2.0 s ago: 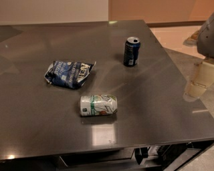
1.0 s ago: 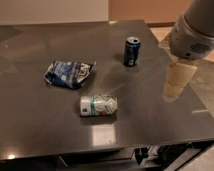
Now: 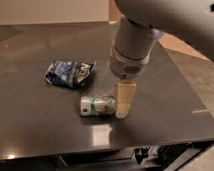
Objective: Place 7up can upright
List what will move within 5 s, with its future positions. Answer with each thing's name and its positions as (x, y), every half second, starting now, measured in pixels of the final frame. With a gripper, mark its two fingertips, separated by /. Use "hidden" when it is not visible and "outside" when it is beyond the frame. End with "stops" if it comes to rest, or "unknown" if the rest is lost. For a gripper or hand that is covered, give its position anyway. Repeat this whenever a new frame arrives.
white and green 7up can: (98, 106) (98, 106) (98, 106) (98, 106) (98, 106) (102, 99) (106, 85) (108, 78) (111, 71) (113, 71) (115, 72)
robot gripper with beige fingers: (121, 116)/(113, 64) (111, 128)/(104, 75) (108, 132)/(102, 79) (108, 128)/(103, 84) (107, 117)/(105, 95) (112, 109)/(108, 88) (118, 94)/(113, 73) (121, 85)/(112, 65) (125, 76)/(111, 57) (127, 75)/(111, 58) (129, 74)/(111, 59)

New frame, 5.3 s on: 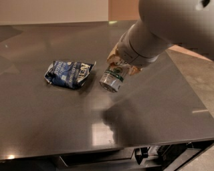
white and green 7up can: (116, 72) (118, 69) (116, 67) (114, 66) (110, 69) (110, 69) (109, 69) (110, 71) (112, 74) (113, 76) (114, 76)
robot gripper with beige fingers: (131, 73)/(111, 59) (115, 63)/(126, 64) (109, 57)/(128, 62) (105, 57)/(124, 60) (101, 60)/(119, 61) (100, 61)/(117, 61) (99, 61)/(116, 61) (100, 65)/(114, 62) (102, 70)/(114, 64) (103, 76)/(114, 66) (105, 79)/(116, 66)

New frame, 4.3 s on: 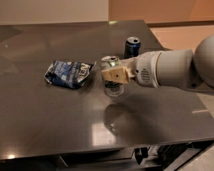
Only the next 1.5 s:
white and green 7up can: (112, 76) (114, 76) (115, 77) (117, 79)
robot gripper with beige fingers: (103, 75)/(114, 66) (105, 78)/(115, 66) (107, 79)/(117, 67) (109, 81)/(119, 69)

